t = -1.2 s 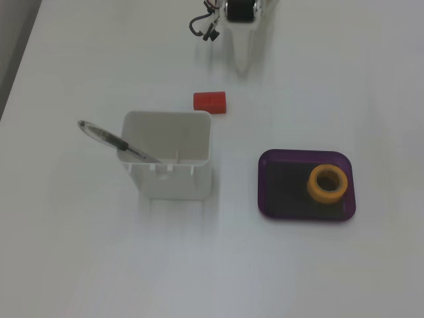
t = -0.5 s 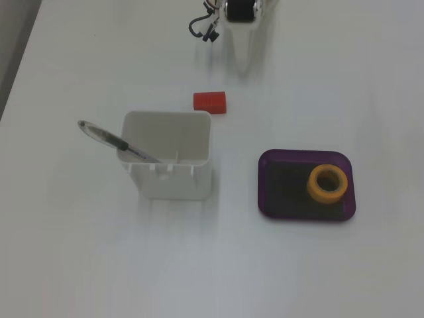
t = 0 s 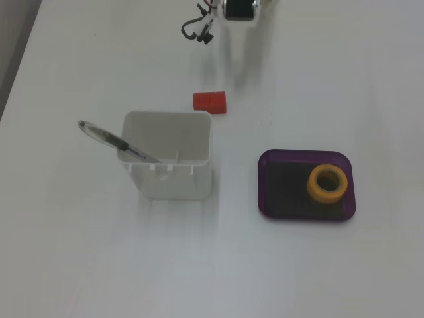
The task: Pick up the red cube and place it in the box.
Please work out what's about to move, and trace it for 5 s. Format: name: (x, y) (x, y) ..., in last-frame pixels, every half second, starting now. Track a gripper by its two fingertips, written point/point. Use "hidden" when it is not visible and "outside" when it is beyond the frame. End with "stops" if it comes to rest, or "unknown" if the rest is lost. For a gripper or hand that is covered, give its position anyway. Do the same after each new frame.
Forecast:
red cube: (210, 103) (210, 103) (210, 103) (211, 99) (212, 90) (247, 67) (303, 62) (308, 109) (301, 148) (296, 162) (292, 169)
gripper: (233, 65)/(233, 65) (214, 59)/(212, 66) (207, 80)/(205, 96) (209, 91)/(207, 109) (201, 95)/(200, 100) (233, 68)/(233, 72) (297, 66)/(298, 69) (285, 123)/(284, 127) (291, 148)/(290, 153) (290, 156)/(290, 161) (289, 153)/(287, 170)

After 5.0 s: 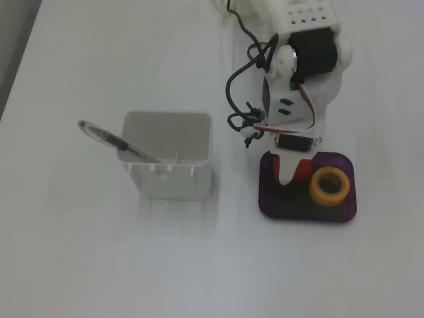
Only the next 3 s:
gripper: (289, 153)/(287, 170) (296, 129)/(295, 148) (282, 48)/(280, 65) (268, 37)/(268, 49) (239, 57)/(236, 64) (238, 64)/(235, 71) (239, 65)/(236, 71)

